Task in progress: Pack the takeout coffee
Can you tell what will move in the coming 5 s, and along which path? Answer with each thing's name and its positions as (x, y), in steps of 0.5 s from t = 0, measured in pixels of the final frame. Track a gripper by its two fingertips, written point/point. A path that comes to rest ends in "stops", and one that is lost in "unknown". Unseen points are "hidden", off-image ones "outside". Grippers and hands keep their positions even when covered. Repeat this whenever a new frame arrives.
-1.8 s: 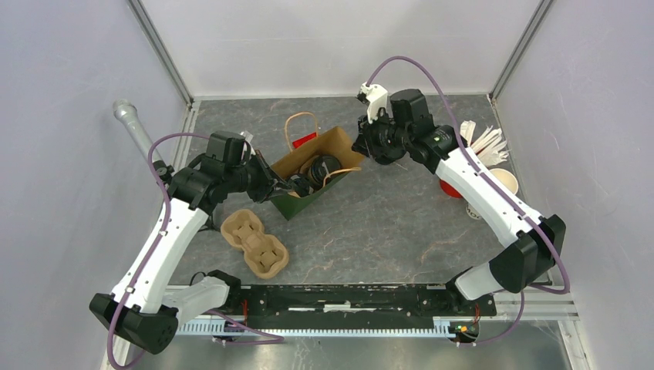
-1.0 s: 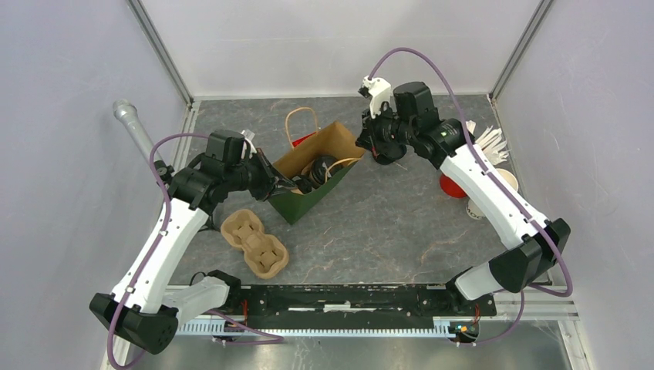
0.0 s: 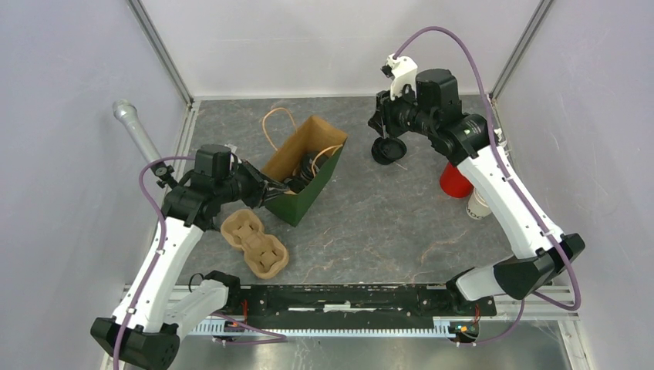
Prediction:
white wrapped straw: hidden hidden hidden hidden (484, 146) (484, 146) (484, 146) (488, 142) (502, 109) (441, 72) (342, 76)
robot's left gripper: (286, 189)/(287, 188) (280, 186)/(283, 181) (267, 173)/(280, 156) (253, 163)/(277, 150) (256, 174)/(280, 164) (255, 174)/(280, 164) (255, 174)/(280, 164) (254, 174)/(280, 164) (252, 178)/(279, 168) (253, 173)/(280, 164) (245, 169)/(273, 162)
robot's right gripper: (370, 121)/(378, 117) (372, 121)/(386, 114) (374, 128)/(400, 118) (448, 138)/(480, 137) (500, 119)/(510, 122) (492, 121)/(501, 124) (489, 124)/(495, 126) (500, 119)/(500, 119) (551, 81)/(551, 81) (474, 33)/(474, 33) (372, 42)/(372, 42)

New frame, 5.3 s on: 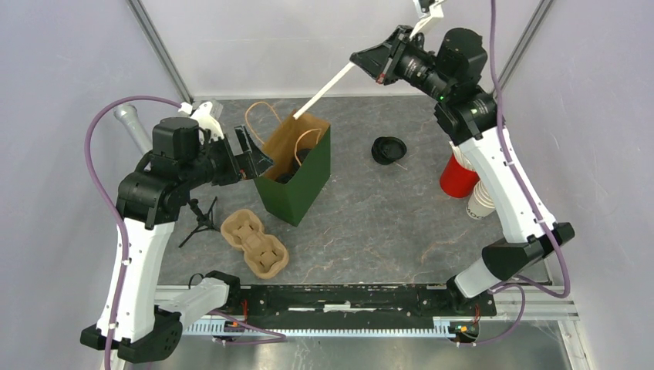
white wrapped straw: (323, 91) (303, 121) (295, 145) (305, 149) stops
white wrapped straw: hidden (486, 153) (486, 153) (486, 153) (486, 153) (486, 153) (486, 153) (486, 153) (486, 153) (489, 152) (495, 139)
robot's right gripper: (352, 56)/(352, 56) (323, 84)/(323, 84) (308, 108)/(308, 108) (312, 106)/(319, 106) (390, 88)/(408, 88) (476, 133)/(489, 136) (488, 150)/(501, 155) (482, 157)/(492, 161) (486, 156)/(492, 158) (495, 153)/(495, 153) (530, 110)/(530, 110)

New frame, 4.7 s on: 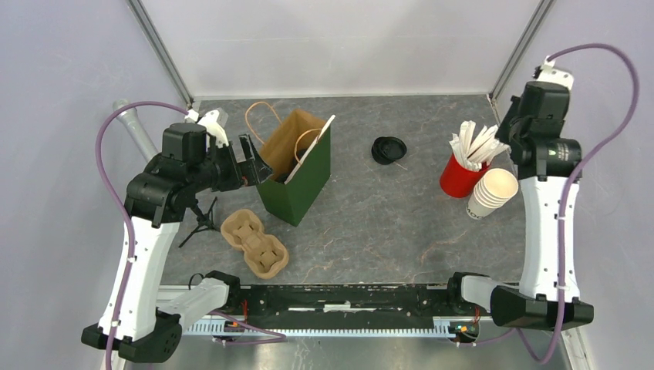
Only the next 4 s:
white wrapped straw: (490, 150) (491, 124) (422, 90) (338, 93) (307, 122) (301, 143) (298, 154) stops
robot's left gripper: (242, 176)/(271, 171) (244, 178)/(273, 172) (242, 177)/(270, 171) (238, 171)/(267, 165) (235, 169)/(265, 163) (233, 170)/(263, 164) (231, 171)/(261, 165) (229, 160)/(260, 154) (233, 138)/(264, 135)
robot's right gripper: (512, 128)/(512, 128) (528, 109)/(528, 109) (467, 68)/(467, 68) (362, 78)/(362, 78) (336, 97)/(336, 97) (323, 113)/(323, 113) (313, 118)/(318, 116) (328, 93)/(345, 89) (386, 116)/(416, 107)

